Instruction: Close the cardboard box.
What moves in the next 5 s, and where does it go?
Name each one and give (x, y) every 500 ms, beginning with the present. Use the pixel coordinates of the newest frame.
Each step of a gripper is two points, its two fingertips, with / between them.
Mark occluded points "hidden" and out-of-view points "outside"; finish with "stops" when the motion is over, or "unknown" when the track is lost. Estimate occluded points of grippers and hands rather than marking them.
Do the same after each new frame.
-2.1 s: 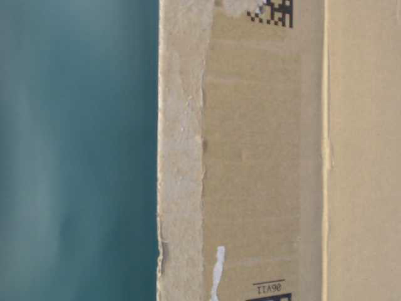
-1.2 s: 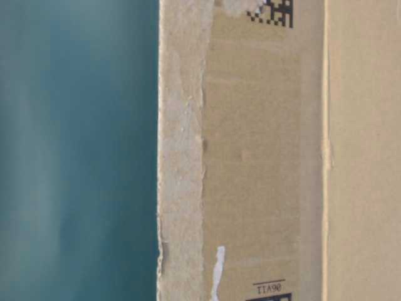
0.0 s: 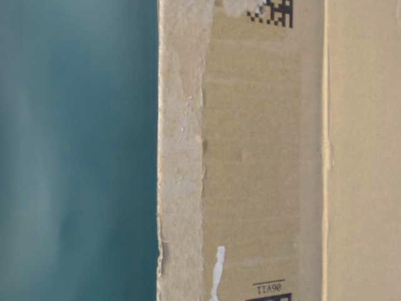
brown cardboard box: (279, 150) (279, 150) (279, 150) (279, 150) (279, 150) (279, 150) (279, 150) (279, 150) (279, 150) (282, 150) (294, 150)
left gripper: outside outside outside (222, 218)/(220, 218) (236, 159)/(233, 158) (243, 143)/(240, 142) (248, 130)/(246, 130) (249, 131)/(246, 130) stops
right gripper: outside outside (226, 50)/(223, 51) (238, 63)/(236, 64) (237, 63)/(234, 64) (231, 63)/(228, 64) (205, 59)/(202, 60) (117, 44)/(112, 45) outside outside (231, 26)/(226, 27)

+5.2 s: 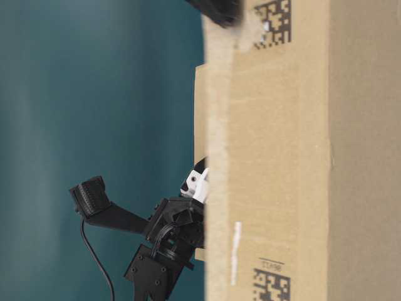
brown cardboard box: (300, 150) (306, 152) (302, 152) (301, 152) (301, 152) (300, 152) (297, 152) (305, 152) (320, 152) (326, 152) (326, 152)
left gripper: (252, 131)/(249, 130) (253, 131)/(249, 130) (192, 138)/(189, 136) (162, 158)/(163, 159) (177, 169)/(180, 172) (192, 172)/(194, 175) (187, 170)/(189, 173) (206, 180)/(208, 183) (246, 191)/(247, 194) (263, 193)/(264, 197) (263, 195)/(264, 199)
right gripper: (231, 26)/(226, 27) (287, 39)/(282, 41) (288, 40)/(283, 41) (287, 41)/(282, 42) (287, 41)/(282, 42) (287, 41)/(282, 43) (287, 41)/(282, 43) (287, 42)/(282, 43) (286, 43)/(281, 45) (277, 51)/(272, 53) (271, 58)/(266, 60)

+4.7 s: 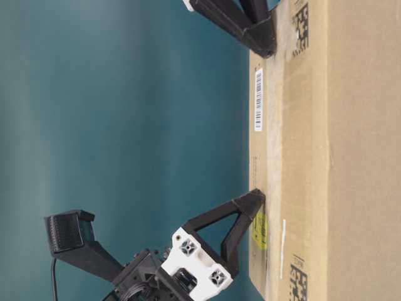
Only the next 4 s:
left gripper: (263, 193)/(264, 197) (263, 197)/(264, 200) (262, 232)/(261, 232) (264, 260)/(261, 258) (272, 262)/(268, 260) (273, 265)/(269, 263) (275, 267)/(270, 264) stops

